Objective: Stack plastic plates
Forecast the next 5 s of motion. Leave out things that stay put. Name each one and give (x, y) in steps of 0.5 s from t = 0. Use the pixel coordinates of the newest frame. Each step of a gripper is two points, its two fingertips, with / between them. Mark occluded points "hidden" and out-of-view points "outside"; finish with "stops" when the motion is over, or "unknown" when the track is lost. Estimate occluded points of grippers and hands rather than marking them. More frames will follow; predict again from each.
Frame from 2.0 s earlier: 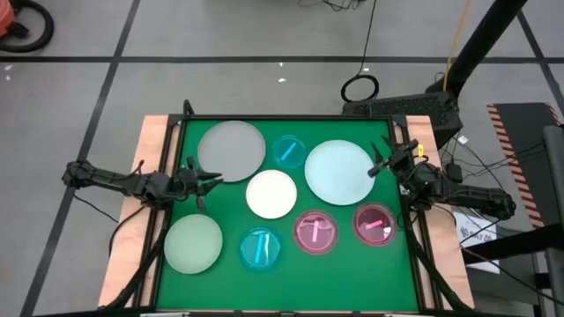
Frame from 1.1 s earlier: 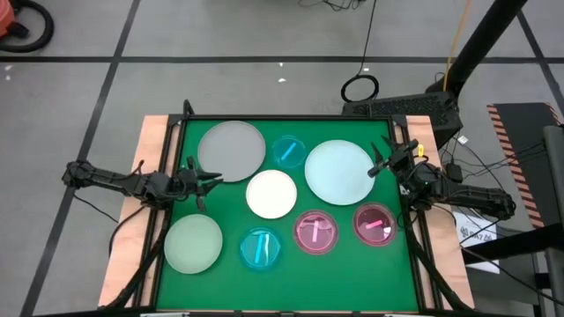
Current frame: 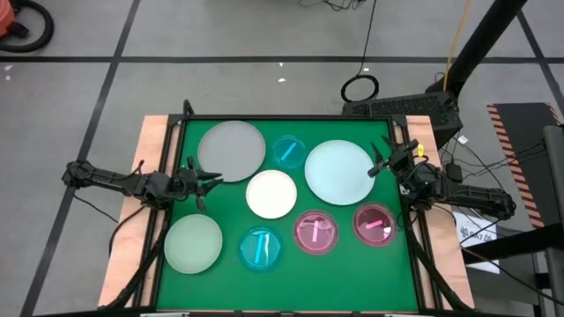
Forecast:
robot's left gripper: (222, 176)/(224, 180) (222, 176)/(224, 180) (222, 176)/(224, 180) (222, 176)/(224, 180) (206, 157)/(205, 160) (225, 148)/(226, 153) (240, 147)/(242, 151) (258, 152)/(260, 157) (281, 149)/(283, 154) (297, 152)/(299, 156) (312, 166)/(314, 171)
robot's right gripper: (370, 144)/(379, 138) (370, 144)/(379, 138) (370, 144)/(379, 138) (370, 144)/(379, 138) (371, 141)/(376, 137) (370, 132)/(376, 125) (374, 121)/(383, 115) stops

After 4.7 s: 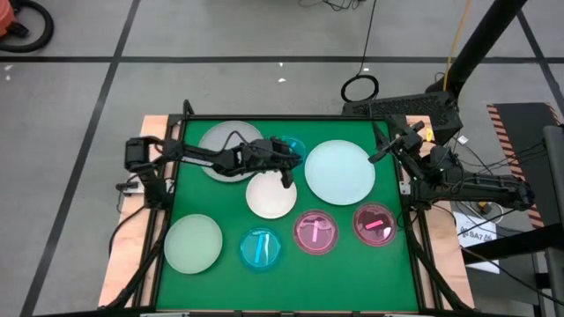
robot's left gripper: (303, 159)/(305, 163) (314, 167)/(316, 172) (308, 160)/(310, 164) (305, 166)/(307, 170) (301, 167)/(303, 170) (303, 171)/(305, 173) (305, 173)/(308, 174) (303, 167)/(306, 169) (301, 165)/(302, 165) (300, 166)/(306, 169) (301, 167)/(307, 170)

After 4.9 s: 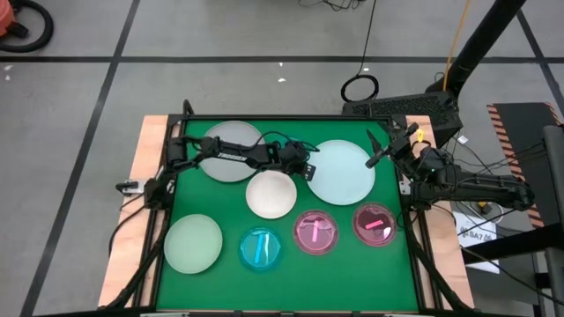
light blue plate: (340, 173) (340, 173) (340, 173) (340, 173) (338, 188) (343, 177) (334, 164) (262, 143) (234, 141) (231, 145) (234, 151)
translucent pink plate: (316, 232) (316, 232) (316, 232) (316, 232) (305, 252) stops
robot's left gripper: (301, 167)/(307, 169) (303, 168)/(309, 171) (305, 171)/(311, 173) (306, 171)/(310, 173) (310, 167)/(310, 168) (313, 158)/(314, 158) (304, 139)/(304, 139) (240, 114)/(241, 114) (208, 116)/(209, 116) (204, 120)/(206, 121) (202, 120)/(207, 123)

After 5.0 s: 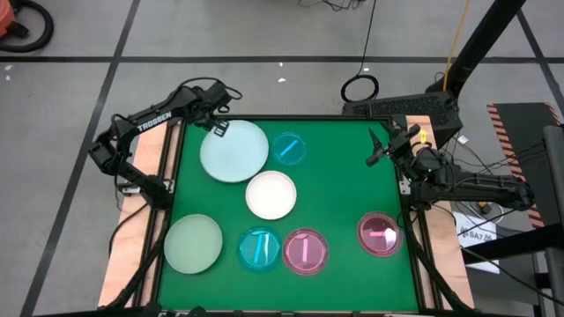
robot's left gripper: (202, 120)/(207, 123) (231, 144)/(234, 148) (238, 153)/(241, 157) (228, 160)/(231, 164) (221, 164)/(224, 168) (220, 165)/(223, 168) (216, 166)/(219, 169) (231, 152)/(234, 156) (238, 139)/(240, 145) (223, 131)/(227, 136) (221, 134)/(224, 139)
robot's right gripper: (369, 128)/(378, 121) (369, 128)/(378, 121) (369, 128)/(379, 121) (369, 128)/(379, 121) (369, 128)/(379, 121) (369, 128)/(379, 121) (369, 128)/(379, 121) (360, 130)/(367, 124) (318, 135)/(323, 132) (293, 151)/(296, 147) (288, 168)/(291, 164)

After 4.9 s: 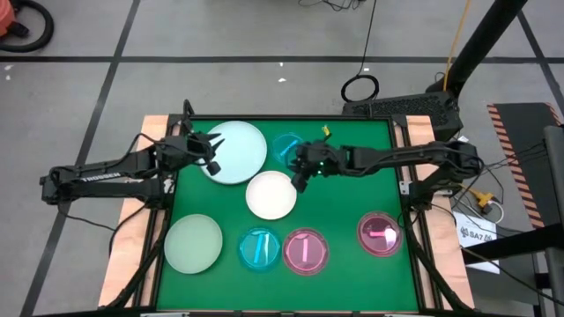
small white plate: (271, 194) (271, 194) (271, 194) (272, 194) (273, 195) (264, 178) (245, 151) (236, 142) (234, 145) (235, 150) (234, 151)
robot's left gripper: (221, 134)/(225, 139) (221, 133)/(224, 138) (221, 133)/(224, 138) (221, 133)/(224, 138) (221, 133)/(224, 138) (222, 129)/(225, 134) (212, 120)/(216, 125) (201, 117)/(206, 121) (201, 117)/(205, 121) (201, 119)/(206, 123) (209, 147)/(213, 150)
robot's right gripper: (287, 166)/(289, 162) (296, 178)/(301, 175) (286, 184)/(292, 180) (288, 185)/(291, 183) (290, 181)/(290, 181) (279, 154)/(280, 154) (256, 123)/(256, 123) (248, 121)/(248, 121) (248, 129)/(248, 128) (248, 129)/(251, 127) (268, 121)/(270, 118)

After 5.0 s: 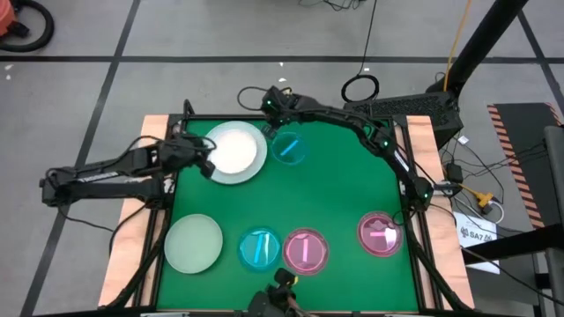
small white plate: (234, 151) (234, 151) (234, 151) (234, 151) (234, 151) (234, 151) (234, 151) (234, 151) (234, 151) (234, 151) (232, 162)
robot's left gripper: (209, 147)/(213, 150) (210, 163)/(214, 166) (218, 178)/(220, 181) (211, 201)/(213, 206) (207, 204)/(208, 208) (208, 200)/(210, 205) (207, 196)/(208, 201) stops
robot's right gripper: (268, 121)/(270, 118) (261, 124)/(261, 124) (261, 120)/(261, 120) (246, 146)/(246, 146) (246, 135)/(248, 132) (253, 136)/(254, 129) (249, 139)/(254, 135) (252, 148)/(257, 145) (253, 149)/(258, 147) (251, 152)/(256, 150) (249, 152)/(250, 151)

